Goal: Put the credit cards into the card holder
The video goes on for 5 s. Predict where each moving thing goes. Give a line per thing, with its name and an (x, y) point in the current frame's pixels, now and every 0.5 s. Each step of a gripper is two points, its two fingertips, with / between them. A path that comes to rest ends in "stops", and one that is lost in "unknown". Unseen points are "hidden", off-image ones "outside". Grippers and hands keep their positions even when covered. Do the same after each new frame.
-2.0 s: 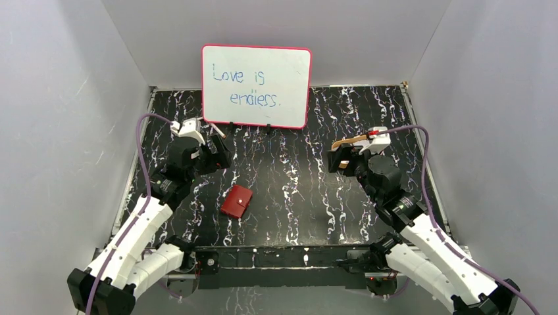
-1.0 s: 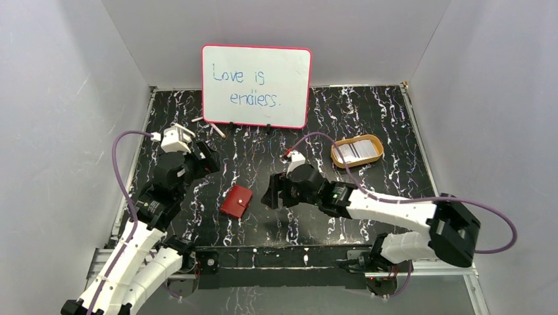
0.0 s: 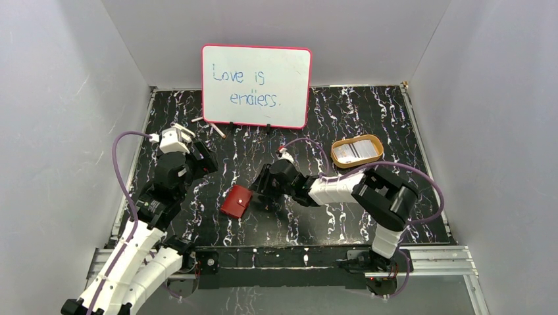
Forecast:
red card holder: (236, 201) (236, 201) (235, 201) (235, 200) (262, 187) (284, 209) stops
robot's left gripper: (190, 160)/(214, 152) (191, 160)/(215, 152) (191, 160)/(215, 152) (191, 160)/(215, 153) (200, 160)/(223, 154) (240, 175)/(258, 173) (250, 203)/(266, 200) (251, 204)/(267, 200) (251, 207)/(265, 202) stops
robot's right gripper: (250, 188)/(258, 191) (244, 193)/(252, 195) (244, 194)/(249, 196) (246, 195)/(246, 195) (267, 178)/(267, 178) (290, 200)/(290, 200) (290, 196)/(293, 194) (282, 200)/(288, 196) (282, 199)/(288, 196) (284, 205)/(291, 202) (284, 206)/(291, 203)

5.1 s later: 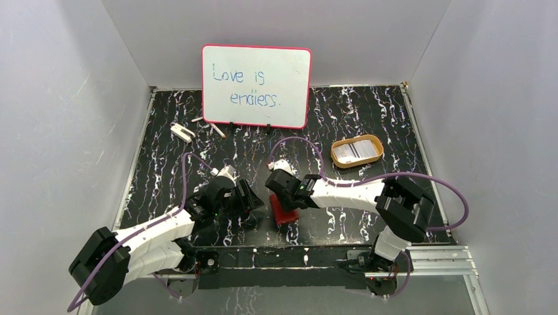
red card holder: (284, 208) (285, 208) (285, 207) (286, 207) (287, 207) (288, 208) (288, 208) (288, 209) (294, 211) stops
robot's left gripper: (250, 209)/(263, 203) (251, 210)/(263, 204) (276, 206)/(279, 205) (285, 208)/(286, 207) (284, 207)/(285, 207) (276, 207)/(286, 202) (263, 199)/(278, 195) (256, 209)/(272, 206) (254, 209)/(269, 205) (249, 207)/(264, 203) (239, 210)/(255, 205)
robot's right gripper: (285, 205)/(290, 203) (288, 203)/(288, 203) (289, 204)/(289, 204) (291, 205)/(291, 205) (295, 203)/(295, 203) (311, 208)/(311, 208) (297, 196)/(297, 196) (308, 199)/(308, 199) (329, 210)/(343, 210) (289, 199)/(303, 197) (275, 205)/(298, 199)

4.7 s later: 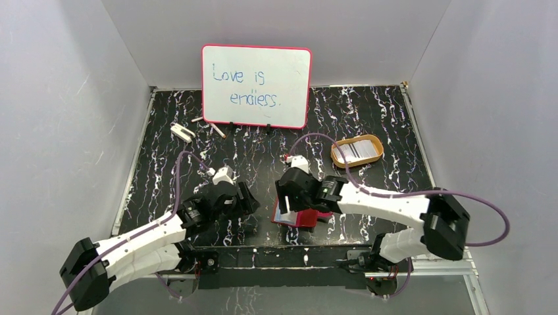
red card holder: (296, 211) (296, 213) (296, 214) (302, 218) (307, 220) (301, 219) stops
robot's left gripper: (243, 208)/(259, 204) (238, 213)/(253, 207) (236, 214)/(252, 208) (239, 214)/(255, 209) (264, 214)/(275, 212) (273, 213)/(285, 210) (273, 205)/(280, 203) (279, 209)/(282, 209) (279, 209)/(280, 209) (272, 202)/(275, 201) (285, 212)/(287, 212)
robot's right gripper: (281, 206)/(300, 201) (276, 206)/(299, 200) (281, 208)/(297, 204) (299, 210)/(302, 209) (306, 210)/(306, 210) (301, 208)/(301, 208) (299, 211)/(299, 211) (299, 212)/(300, 212) stops

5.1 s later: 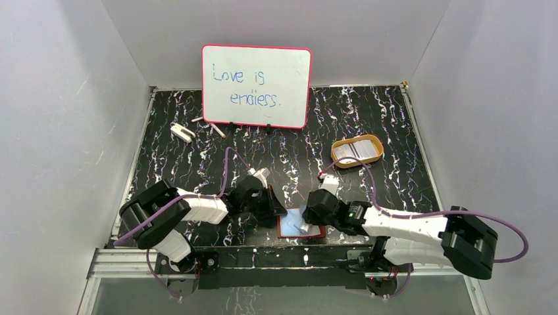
robot's left gripper: (286, 212)/(287, 212) (285, 212)/(286, 211) (283, 212)/(284, 212) (280, 212)/(281, 212) (279, 213)/(280, 212) (278, 213)/(279, 213) (274, 214)/(275, 213) (273, 211)/(274, 211) (286, 216)/(287, 216) (292, 216)/(293, 216) (295, 215)/(296, 215)
robot's right gripper: (304, 214)/(310, 215) (295, 205)/(306, 204) (291, 213)/(300, 212) (303, 219)/(309, 218) (284, 217)/(294, 212) (284, 224)/(292, 219) (295, 222)/(296, 221) (298, 221)/(298, 221) (300, 223)/(300, 223) (307, 224)/(309, 223) (305, 216)/(314, 215)

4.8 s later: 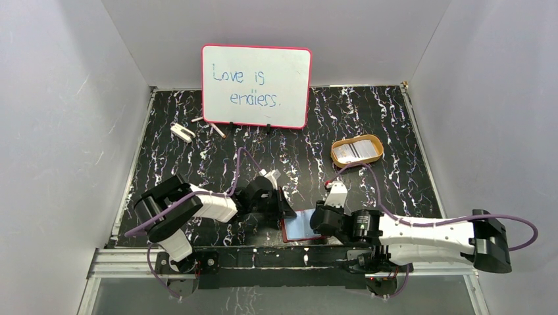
red card holder: (304, 225) (304, 225) (304, 225) (304, 225) (302, 224) (299, 222) (299, 222) (289, 219) (281, 218) stops
robot's left gripper: (295, 215)/(296, 215) (295, 215)/(296, 215) (286, 216)/(287, 216) (285, 216)/(286, 215) (272, 211)/(274, 211) (263, 203)/(266, 202) (262, 204)/(270, 203) (260, 208)/(269, 206) (254, 207)/(264, 205) (247, 192)/(257, 191) (245, 194)/(256, 194)
robot's right gripper: (313, 221)/(320, 221) (292, 218)/(301, 216) (302, 224)/(312, 223) (313, 229)/(323, 229) (297, 223)/(307, 225) (309, 225)/(321, 226) (304, 216)/(325, 218) (305, 221)/(321, 225) (293, 211)/(311, 214) (351, 131)/(363, 136) (344, 141)/(358, 146)

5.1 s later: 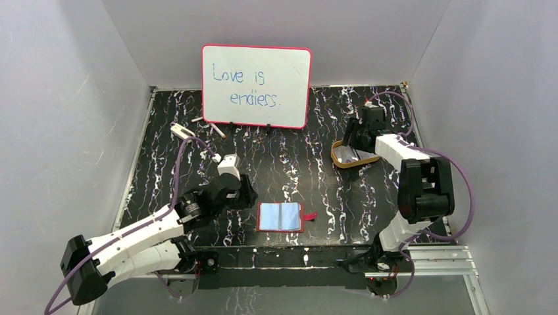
robot's right gripper: (343, 143)/(358, 147) (345, 151)/(354, 153) (352, 152)/(353, 152) (353, 152)/(354, 153) (343, 155)/(356, 158) (353, 155)/(354, 155) (340, 153)/(357, 156) (346, 156)/(356, 157) (343, 157)/(359, 159) (347, 157)/(354, 157) (353, 156)/(353, 156)

